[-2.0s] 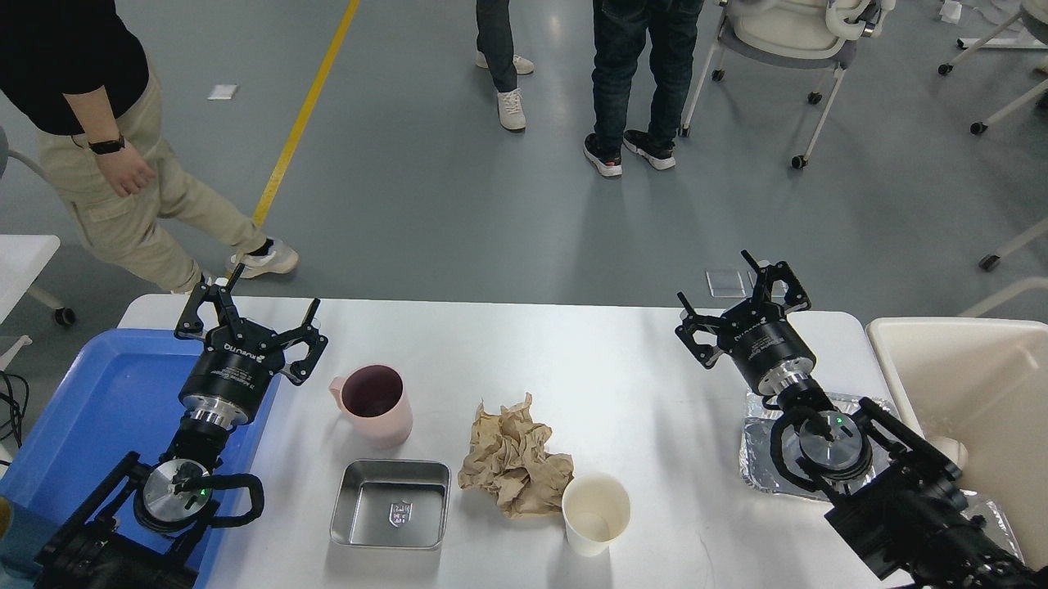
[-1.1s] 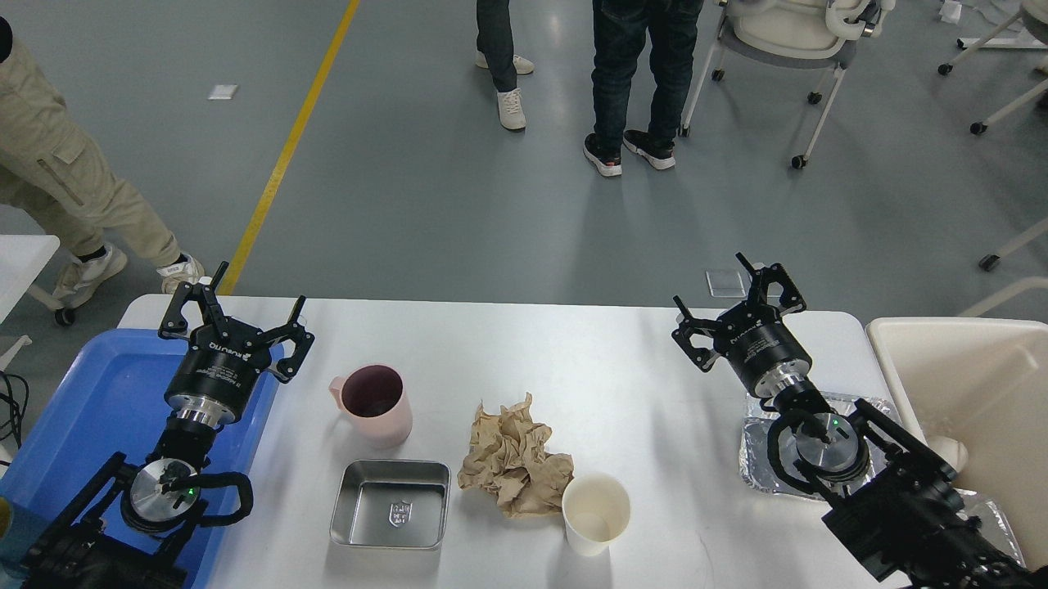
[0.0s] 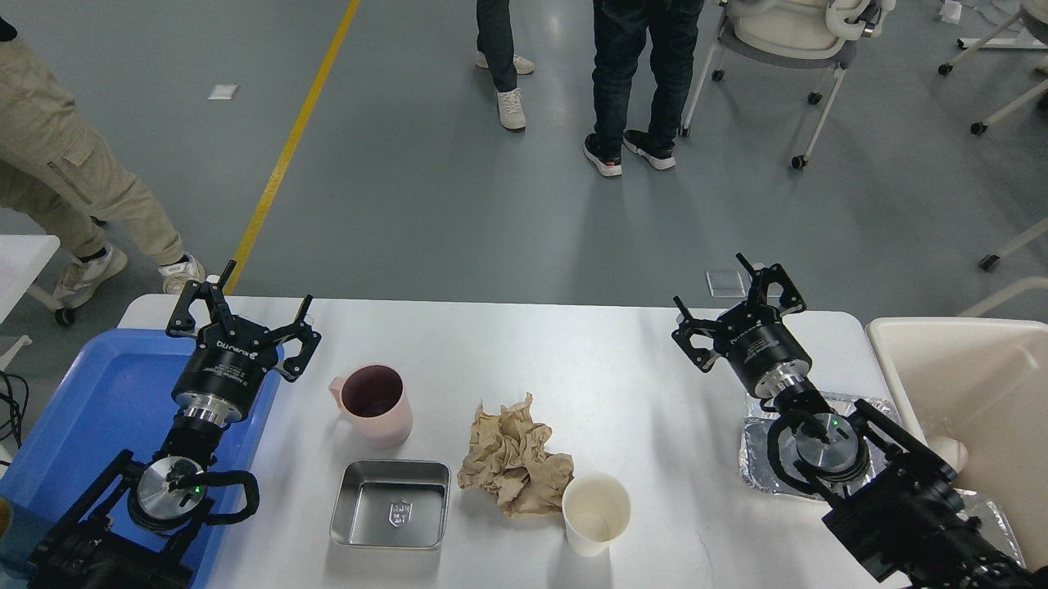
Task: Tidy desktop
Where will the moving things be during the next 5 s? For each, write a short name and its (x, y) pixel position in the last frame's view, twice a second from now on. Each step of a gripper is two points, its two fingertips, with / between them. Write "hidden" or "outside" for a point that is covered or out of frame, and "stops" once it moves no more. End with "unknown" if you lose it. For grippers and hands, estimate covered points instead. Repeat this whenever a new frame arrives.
robot's left gripper: (242, 263)/(309, 294) (241, 263)/(308, 296) (266, 268)/(330, 304) (173, 330)/(218, 388) outside outside outside outside (150, 317)/(97, 337) (284, 359)/(233, 341) (356, 368)/(320, 330)
robot's right gripper: (732, 252)/(676, 291) (731, 250)/(675, 290) (732, 254)/(676, 293) (728, 257)/(672, 296) (718, 258)/(662, 297) (718, 255)/(662, 294) (716, 255)/(660, 294) (706, 253)/(651, 292) (698, 251)/(642, 290) (690, 250)/(635, 290) (685, 249)/(630, 289)

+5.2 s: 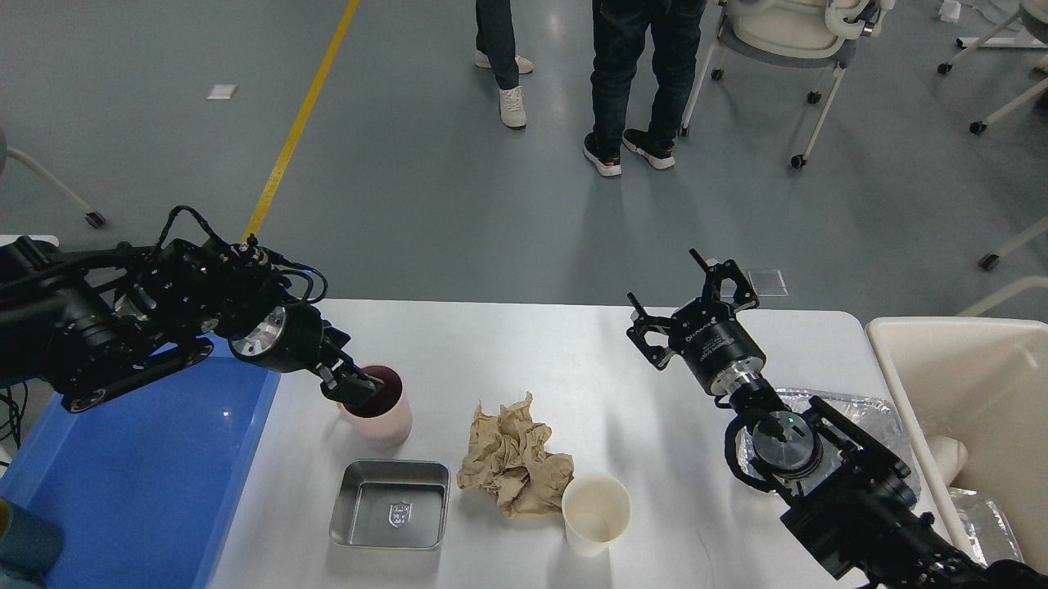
pink mug: (375, 404) (375, 401) (375, 401) (378, 403) (376, 401) (371, 395) (332, 338) (249, 368) (157, 453) (112, 514) (133, 540)
robot's left gripper: (380, 381)/(349, 339) (420, 408)/(397, 367) (420, 420)/(398, 379) (414, 417)/(406, 403) (401, 424)/(400, 423) (384, 410)/(384, 410) (361, 319)/(360, 318) (195, 386)/(194, 385) (109, 509)/(108, 508) (120, 523)/(119, 521) (142, 571)/(116, 531)

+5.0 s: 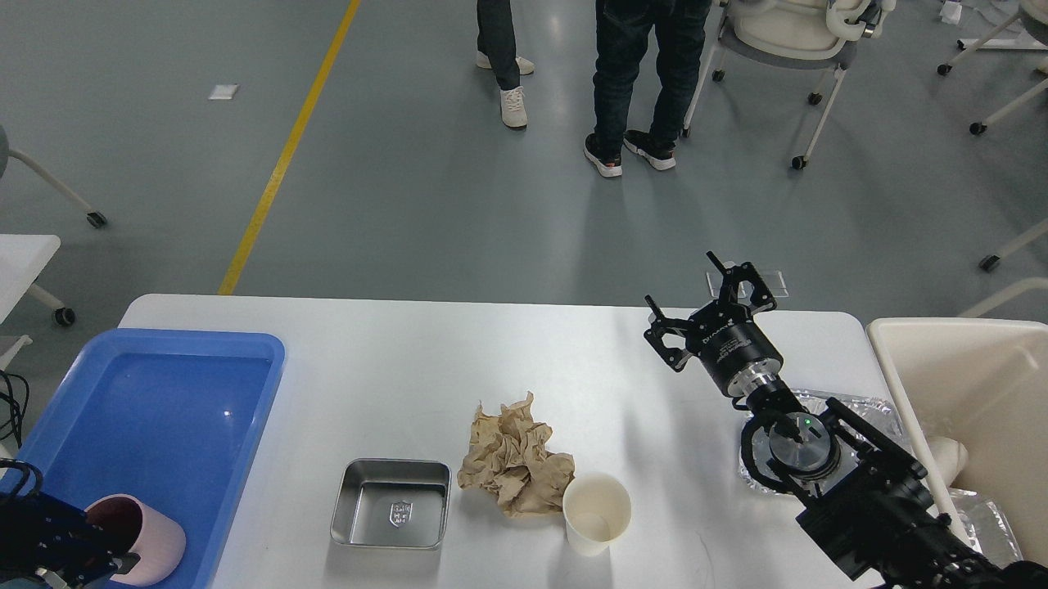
robot's left gripper: (142, 571)/(116, 531) (194, 463)/(147, 435) (198, 304)/(149, 330) (226, 282)/(203, 335) (212, 354)/(181, 410) (198, 364)/(169, 423) (206, 381)/(169, 434) (273, 467)/(219, 473) (301, 479)/(250, 469) (337, 477)/(289, 458) (369, 483)/(324, 460)

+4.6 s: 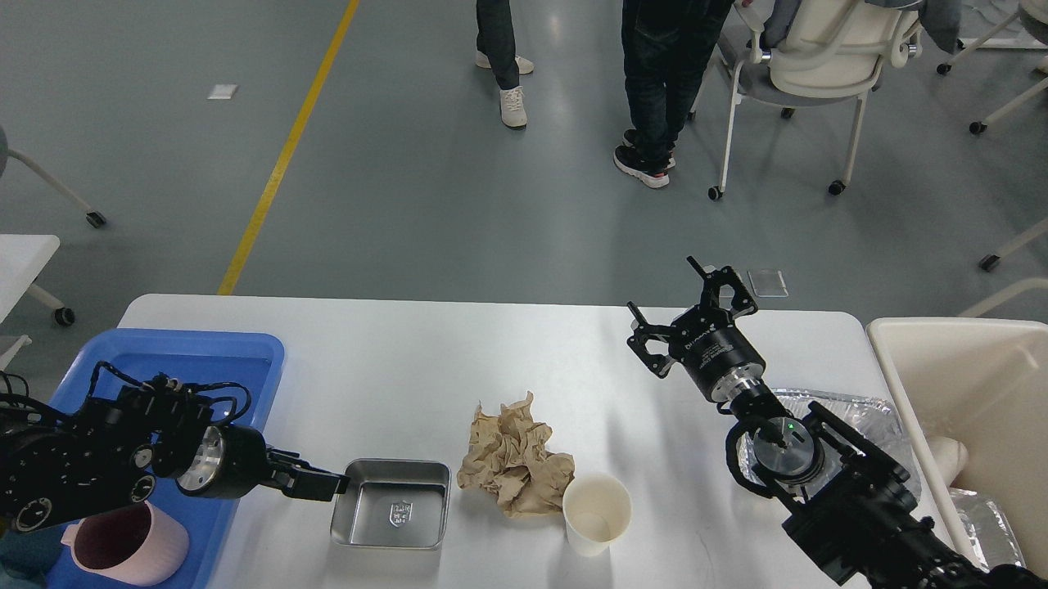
stainless steel tray: (391, 504) (391, 504) (391, 504) (389, 505) (380, 516) (368, 533) (340, 493) (258, 400) (179, 356) (143, 365) (138, 381)
robot's left gripper: (347, 479)/(299, 458) (373, 482)/(327, 459) (367, 497)/(331, 474) (353, 508)/(324, 487) (335, 506)/(330, 502) (331, 513)/(331, 513) (295, 477)/(295, 476) (200, 382)/(200, 381) (132, 350)/(131, 350) (74, 371)/(72, 371) (98, 379)/(95, 379)

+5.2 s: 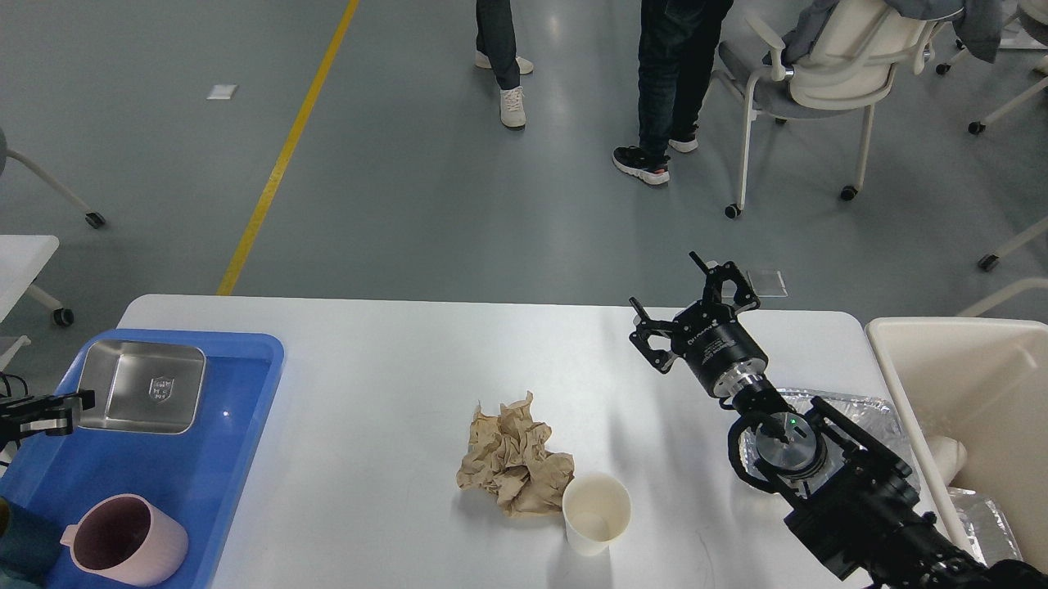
stainless steel tray: (141, 388) (141, 412) (170, 428) stops
robot's left gripper: (85, 396)/(83, 396) (91, 408)/(87, 408) (121, 420)/(94, 419) (158, 314)/(113, 338) (161, 236)/(148, 280) (190, 221)/(204, 271) (283, 216)/(308, 265) (272, 236)/(303, 282) (278, 247)/(330, 288) (262, 253)/(324, 285) (263, 256)/(325, 288)
robot's right gripper: (686, 249)/(632, 291) (684, 250)/(631, 293) (684, 251)/(631, 293) (685, 252)/(633, 294) (685, 253)/(633, 296) (683, 258)/(633, 301) (681, 259)/(631, 303) (679, 261)/(629, 305) (679, 263)/(629, 308) (691, 260)/(641, 304) (787, 236)/(736, 284)

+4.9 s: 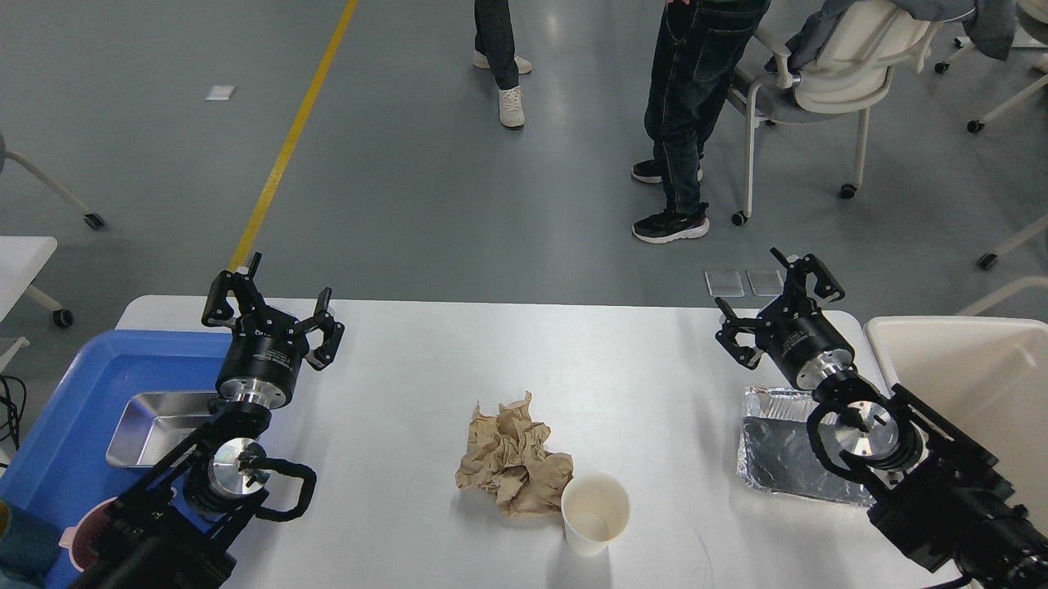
aluminum foil tray: (827, 448) (827, 448) (827, 448) (827, 448) (827, 448) (827, 448) (827, 448) (827, 448) (823, 447) (801, 439) (784, 434)
robot's left gripper: (264, 256)/(326, 288) (269, 262)/(329, 296) (288, 260)/(347, 295) (294, 259)/(353, 294) (294, 262)/(352, 297) (285, 266)/(343, 302) (280, 277)/(338, 312) (279, 280)/(337, 315) (276, 281)/(334, 315) stops
robot's right gripper: (776, 243)/(726, 289) (808, 248)/(783, 311) (897, 361)/(920, 421) (1000, 358)/(1024, 424) outside (912, 450)/(958, 486) (892, 457)/(939, 489) (869, 447)/(915, 479) (837, 441)/(881, 472) (809, 439)/(850, 469) (800, 451)/(834, 474)

